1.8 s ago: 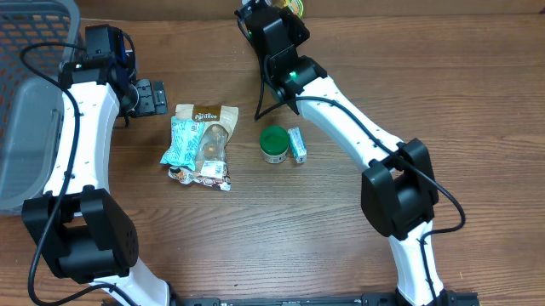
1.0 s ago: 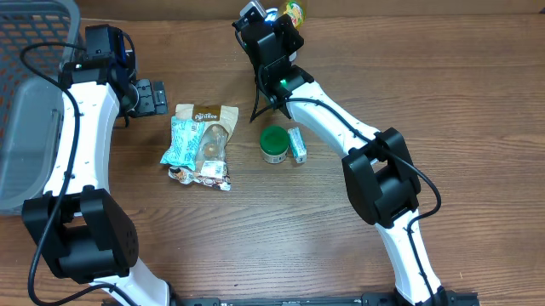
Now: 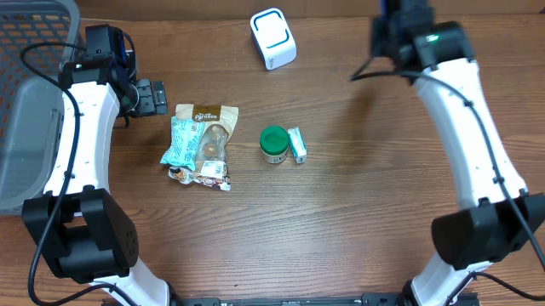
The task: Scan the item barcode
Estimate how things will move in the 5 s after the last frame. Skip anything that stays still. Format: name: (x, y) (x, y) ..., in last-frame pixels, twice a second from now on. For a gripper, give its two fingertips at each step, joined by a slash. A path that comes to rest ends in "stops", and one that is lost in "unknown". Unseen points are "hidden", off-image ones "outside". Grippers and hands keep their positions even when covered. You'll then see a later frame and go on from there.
yellow bottle with silver cap: hidden (458, 106) (456, 112) (453, 120) stops
robot's right gripper: (393, 37)/(406, 37) (459, 90)/(470, 95) (458, 100)/(468, 105) (450, 106)/(468, 115) (449, 98)/(483, 114) (402, 70)/(434, 82) (331, 114)/(342, 115) (293, 131)/(305, 131) (293, 127)/(293, 127) (294, 133)/(294, 133) (295, 135)/(295, 135)

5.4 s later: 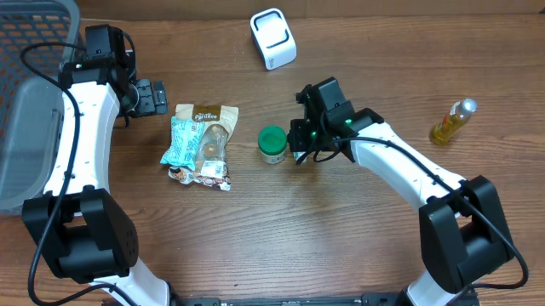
small teal tissue pack: (297, 144) hidden hidden hidden hidden hidden (339, 157) (337, 156) (338, 154) (344, 154) (347, 154)
jar with green lid: (272, 144) (260, 144) stops
robot's right gripper: (290, 140)/(290, 140) (267, 157)/(268, 156) (282, 144)/(298, 140) (287, 146)/(310, 137) (296, 149)/(304, 146) (307, 156)/(310, 156) (334, 156)/(337, 157) (341, 158)/(344, 159) (332, 152)/(342, 154) (344, 150)/(362, 154) (331, 153)/(350, 153)

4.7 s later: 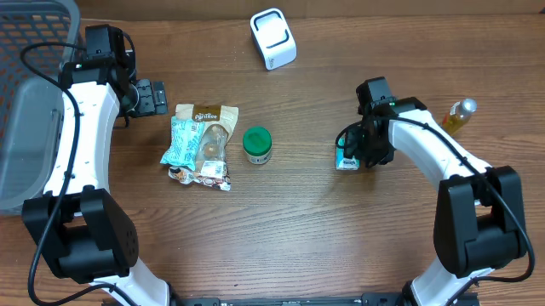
robot's right gripper: (347, 153)/(366, 157) (325, 152)/(345, 150) (332, 150)/(371, 149) (362, 149)/(371, 151) (355, 151)/(362, 152) (335, 154)/(348, 154) (339, 149)/(353, 148) (338, 150)/(352, 149) (335, 152)/(348, 150) (333, 150)/(347, 149) (336, 155)/(348, 154)

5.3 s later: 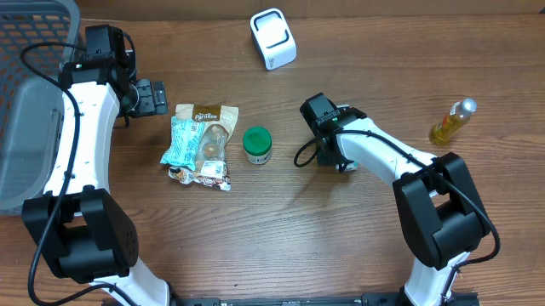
small teal tissue pack: (346, 156) (329, 150) (312, 139) (317, 150) (317, 150) (321, 150) stops
robot's right gripper: (342, 154)/(345, 154) (328, 147)/(328, 147) (313, 137)/(313, 137) (319, 147)/(320, 148) (319, 146)/(323, 149) (320, 147)/(327, 151) (325, 150)/(341, 160) (312, 139)/(343, 145) (307, 146)/(345, 149) (308, 145)/(344, 149) (317, 146)/(339, 150)

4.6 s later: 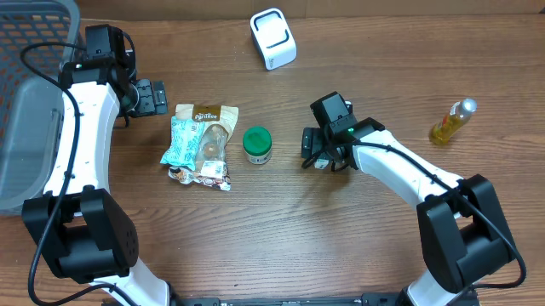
robot's right gripper: (310, 145)/(345, 149) (322, 146)/(334, 148) (322, 146)/(334, 148) (317, 147)/(339, 150) (322, 153)/(333, 155) (316, 148)/(333, 151) (308, 131)/(339, 134) (345, 123)/(357, 126) (352, 150)/(353, 150) (334, 154)/(335, 154) (329, 154)/(331, 155)

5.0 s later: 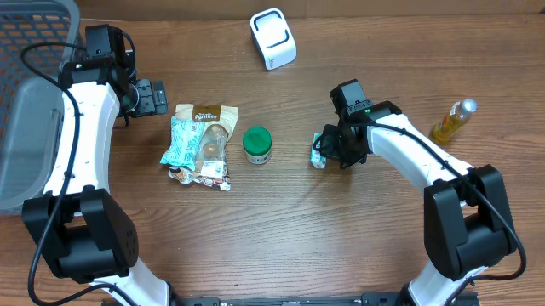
small teal tissue pack: (318, 150) (304, 150) (304, 150) (304, 150) (304, 150) (304, 150) (314, 107) (330, 24) (294, 4) (279, 7) (281, 14)
robot's right gripper: (329, 154)/(331, 155) (322, 153)/(331, 156) (312, 147)/(324, 150) (310, 151)/(321, 154) (309, 149)/(320, 152) (310, 150)/(316, 152) (318, 144)/(318, 144) (338, 28)/(338, 28) (298, 8)/(298, 8) (287, 20)/(287, 20) (281, 21)/(281, 21)

